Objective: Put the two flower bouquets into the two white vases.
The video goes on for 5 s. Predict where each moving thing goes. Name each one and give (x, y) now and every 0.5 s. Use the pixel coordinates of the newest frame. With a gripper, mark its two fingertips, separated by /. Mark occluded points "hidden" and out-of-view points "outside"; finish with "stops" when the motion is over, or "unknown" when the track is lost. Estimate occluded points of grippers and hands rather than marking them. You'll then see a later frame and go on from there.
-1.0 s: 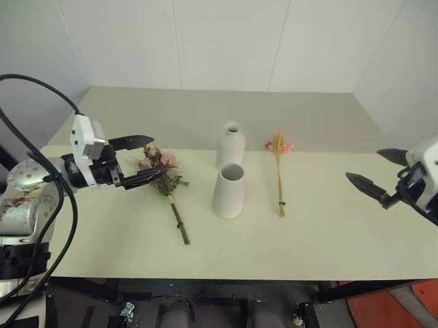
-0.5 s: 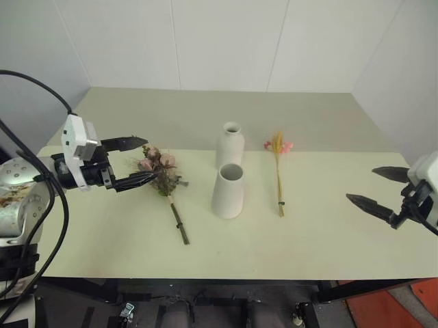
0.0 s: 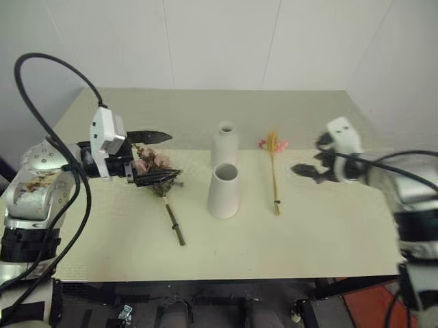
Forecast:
wheat bouquet with pink blossoms: (274, 167) (277, 167) (270, 165) (281, 34) (243, 36) (242, 37) (241, 37) (234, 47) (226, 55) (215, 86) (215, 88)
left gripper: (172, 137)/(183, 171) (170, 145)/(180, 178) (168, 145)/(179, 178) (165, 145)/(176, 178) (153, 149)/(166, 180) (146, 149)/(159, 181) (139, 150)/(153, 182) (137, 150)/(151, 183) (137, 152)/(151, 185) (140, 147)/(155, 179) (145, 175)/(154, 190)
right gripper: (314, 156)/(290, 168) (271, 153)/(265, 180) (268, 150)/(268, 172) (278, 55)/(272, 54) (239, 50)/(233, 49) (239, 51)/(233, 50) (238, 52)/(232, 50) (232, 62)/(226, 60) (224, 73)/(218, 71) (243, 94)/(220, 98) (299, 132)/(280, 156)

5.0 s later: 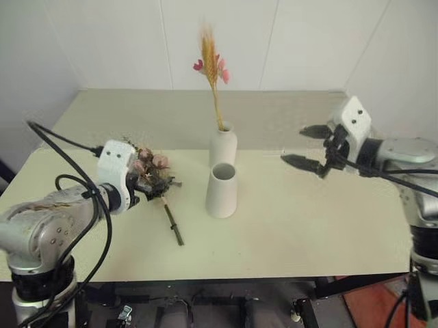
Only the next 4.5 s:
wheat bouquet with pink blossoms: (215, 88) (221, 88) (227, 87) stops
pink rose bouquet with greenery: (158, 186) (165, 183) (172, 180) (137, 55) (198, 51) (223, 65) (240, 89) (249, 121) (259, 133) (259, 133)
left gripper: (145, 175)/(154, 190) (160, 183)/(170, 194) (175, 191)/(185, 199) (154, 90)/(160, 90) (209, 77)/(215, 77) (230, 100)/(235, 103) (235, 129)/(245, 136) (210, 143)/(223, 165) (168, 151)/(180, 178) (148, 152)/(161, 182)
right gripper: (299, 132)/(280, 156) (300, 143)/(283, 171) (300, 154)/(286, 185) (347, 172)/(330, 201) (361, 178)/(338, 207) (366, 179)/(341, 207) (367, 177)/(341, 205) (363, 177)/(338, 205) (361, 174)/(338, 202) (363, 169)/(341, 198)

